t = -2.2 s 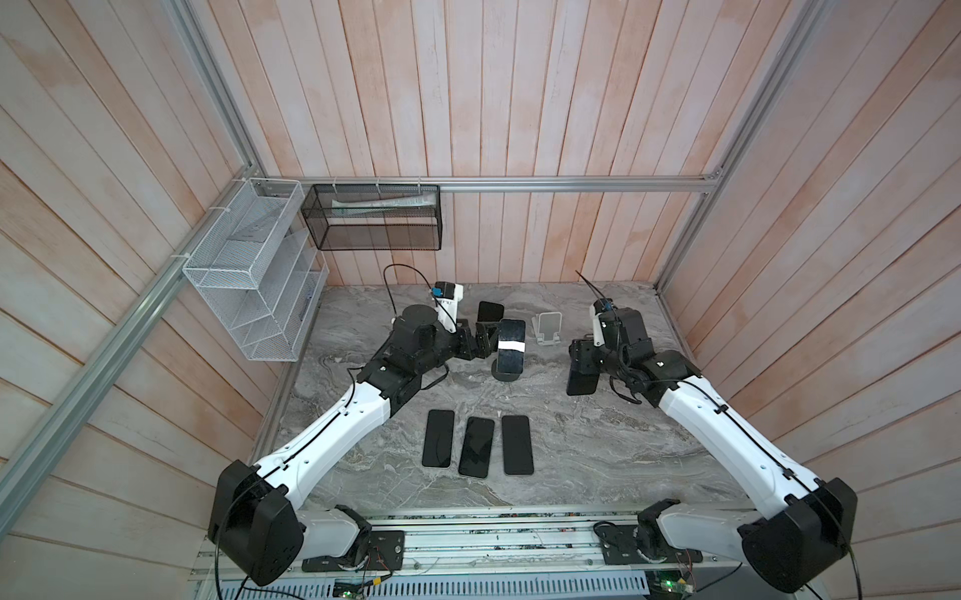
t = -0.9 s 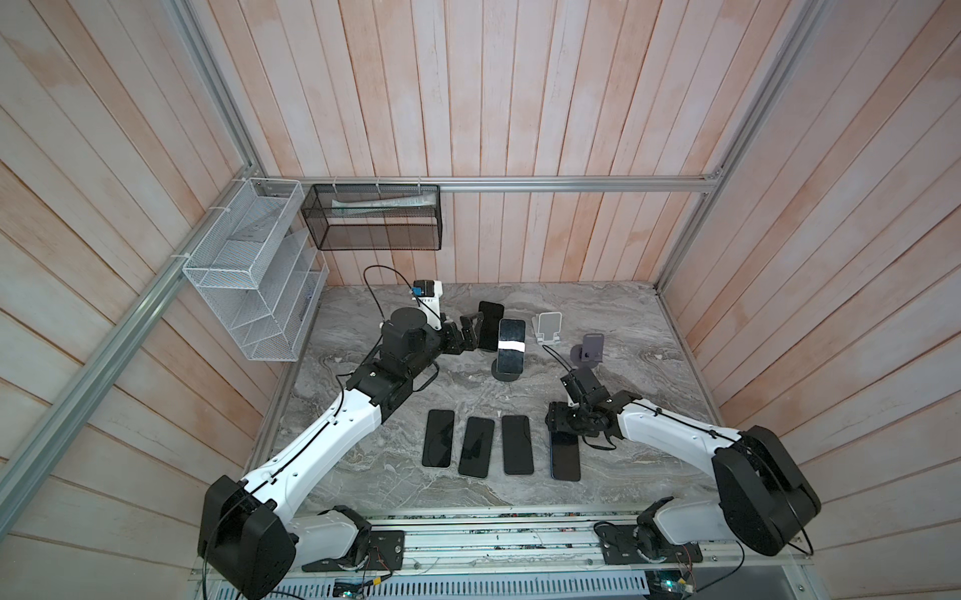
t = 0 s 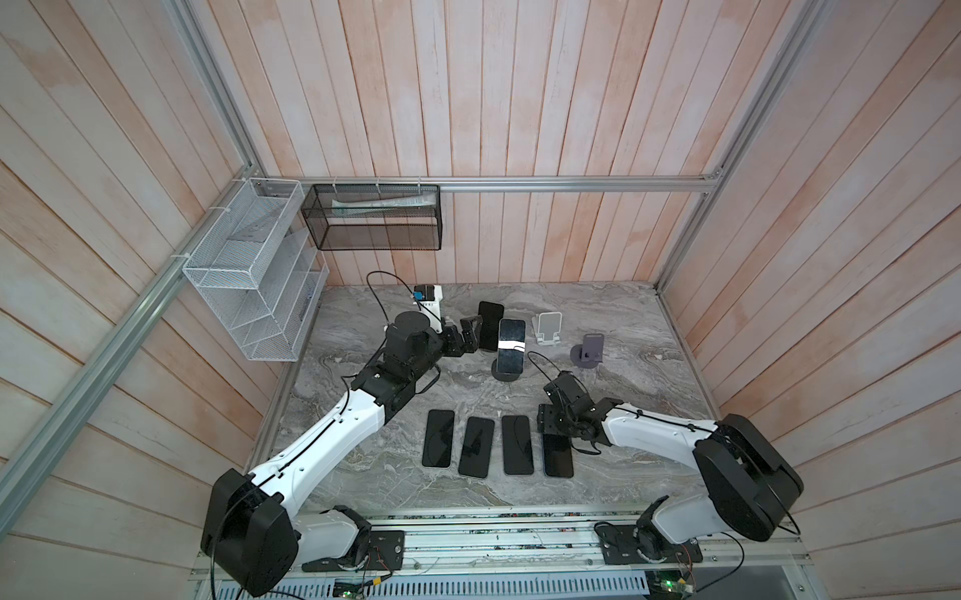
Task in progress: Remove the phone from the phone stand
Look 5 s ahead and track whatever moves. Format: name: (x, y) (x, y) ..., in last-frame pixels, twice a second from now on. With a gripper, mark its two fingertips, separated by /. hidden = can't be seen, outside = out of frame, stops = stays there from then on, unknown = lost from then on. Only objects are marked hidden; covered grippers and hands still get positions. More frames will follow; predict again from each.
left gripper: (476, 316)/(482, 330) (473, 316)/(479, 330) (471, 315)/(477, 328) (470, 315)/(476, 328) (472, 315)/(478, 328) (466, 313)/(474, 323) (457, 311)/(468, 316) (451, 310)/(464, 314) (445, 309)/(460, 314) stops
right gripper: (541, 427)/(571, 429) (538, 434)/(569, 436) (537, 438)/(569, 440) (536, 439)/(571, 441) (541, 421)/(569, 425) (542, 400)/(556, 411) (538, 384)/(543, 401) (525, 374)/(529, 393) (510, 364)/(514, 386) stops

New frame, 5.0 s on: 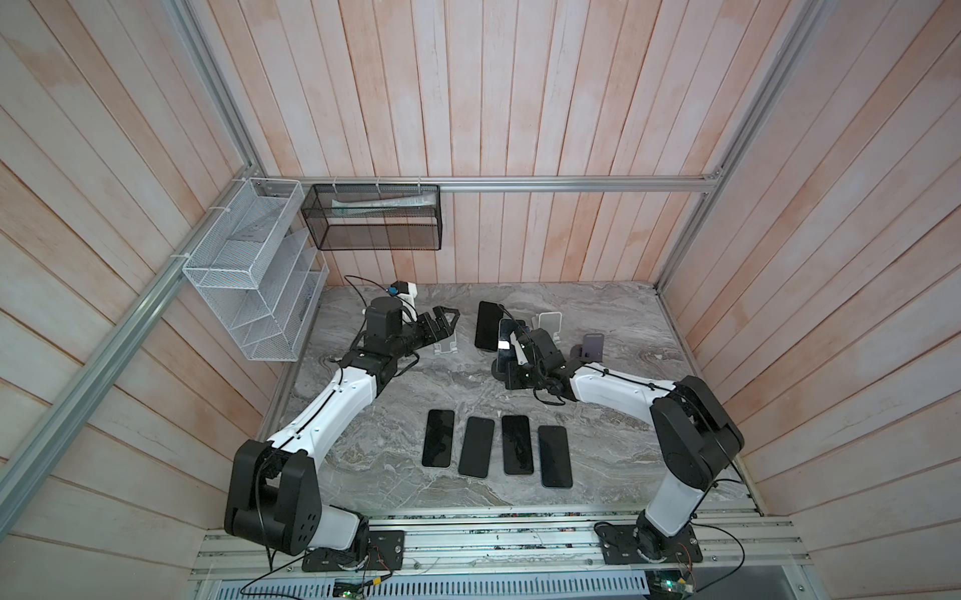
right gripper: (503, 361)/(508, 384) (505, 361)/(510, 385) (506, 362)/(511, 386) (504, 353)/(518, 369) (496, 335)/(526, 339) stops

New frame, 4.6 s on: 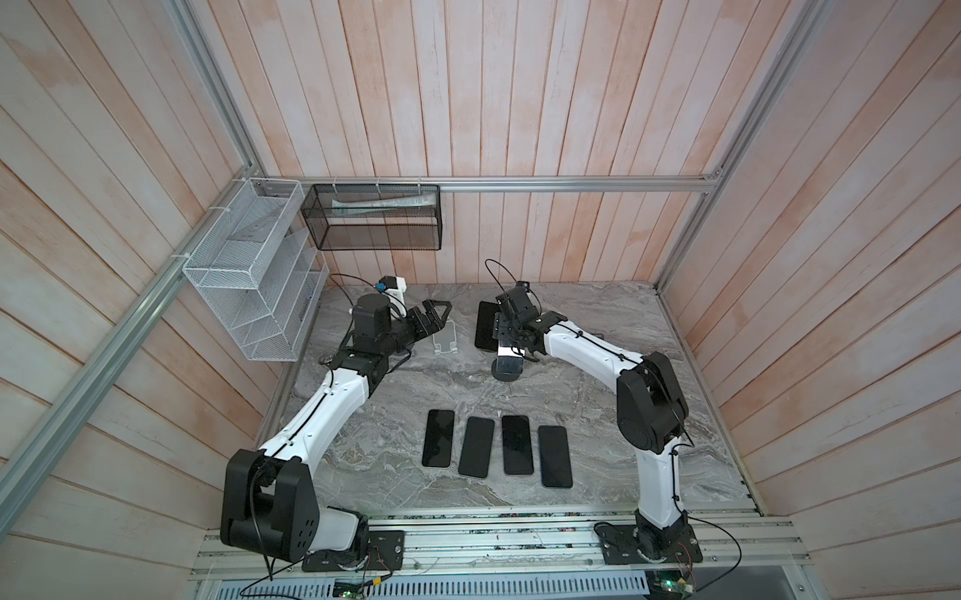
black smartphone: (510, 343) (510, 343) (514, 346) (518, 349) (526, 353) (540, 360) (557, 375) (557, 384) (553, 388) stops
left gripper: (432, 300)/(451, 304) (432, 300)/(451, 304) (432, 300)/(451, 303) (432, 300)/(451, 303) (432, 300)/(452, 303) (433, 300)/(452, 303) (456, 309)/(471, 316) (495, 327)/(503, 337) stops
right gripper: (497, 331)/(524, 334) (497, 331)/(524, 334) (500, 334)/(527, 337) (505, 337)/(532, 340) (513, 341)/(540, 344) (527, 348)/(554, 351) (543, 362)/(570, 365) (542, 368)/(571, 371) (538, 371)/(567, 373) stops

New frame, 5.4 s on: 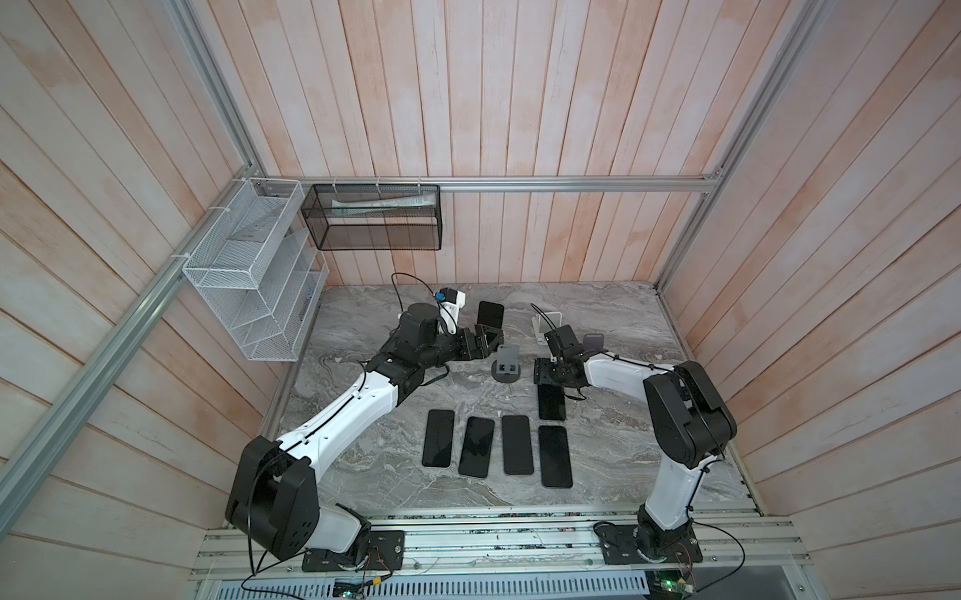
gray round-base phone stand: (506, 364) (506, 364) (506, 364) (506, 364) (506, 364) hidden hidden hidden hidden (419, 364) (419, 364)
left gripper: (495, 327)/(503, 337) (497, 327)/(504, 337) (504, 334)/(517, 344) (511, 348)/(533, 357) (507, 359)/(530, 368) (504, 362)/(523, 372) (497, 369)/(515, 378) (429, 365)/(449, 373) (415, 364)/(434, 371) (417, 357)/(442, 365) (444, 314)/(458, 324)
right gripper: (535, 378)/(565, 379) (532, 374)/(565, 376) (541, 362)/(562, 372) (555, 351)/(563, 370) (563, 341)/(568, 362) (573, 343)/(575, 364) (575, 345)/(577, 366) (575, 349)/(577, 371) (575, 349)/(575, 372) (562, 355)/(565, 378) (560, 361)/(563, 384)

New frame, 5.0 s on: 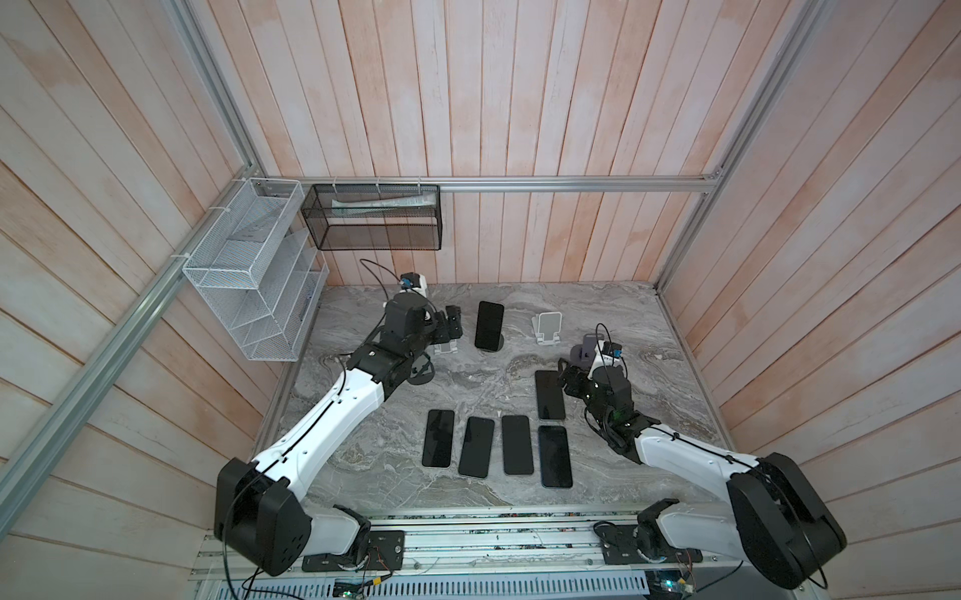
left gripper: (446, 310)/(459, 321) (480, 293)/(499, 299) (484, 297)/(506, 302) (482, 303)/(507, 310) (481, 310)/(509, 318) (479, 315)/(507, 323) (478, 318)/(506, 325) (477, 318)/(504, 324) (476, 319)/(503, 325) (477, 318)/(505, 324) (492, 327)/(520, 333)

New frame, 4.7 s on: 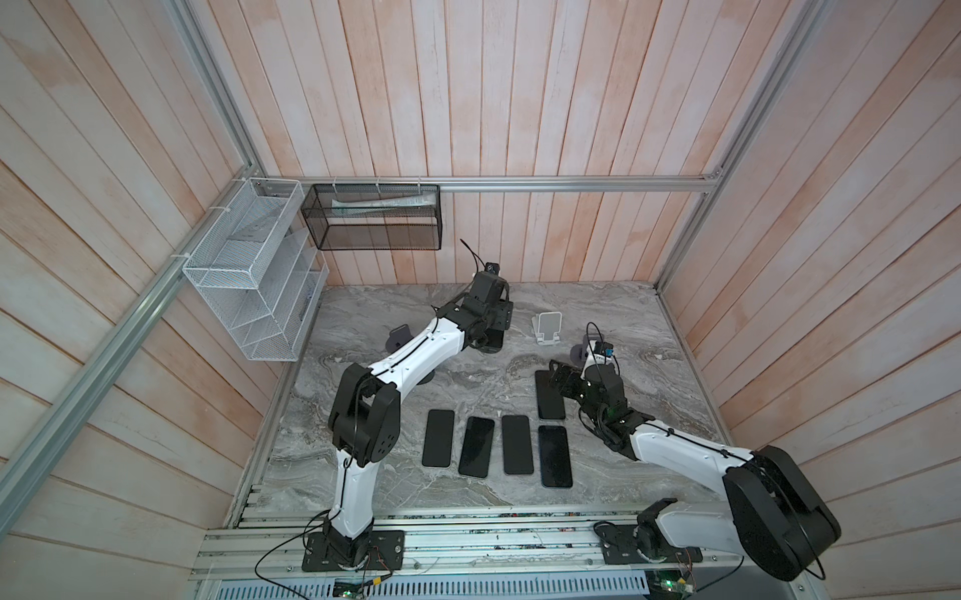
black smartphone: (490, 325) (515, 340) (519, 367) (517, 383) (516, 387) stops
left gripper: (478, 316)/(506, 322) (501, 334)/(530, 340) (506, 361)/(534, 365) (504, 376)/(532, 381) (502, 380)/(531, 385) (503, 380)/(531, 384) (502, 381)/(530, 384) (499, 381)/(528, 384) (498, 380)/(526, 384) (495, 380)/(527, 385) (498, 370)/(529, 376)

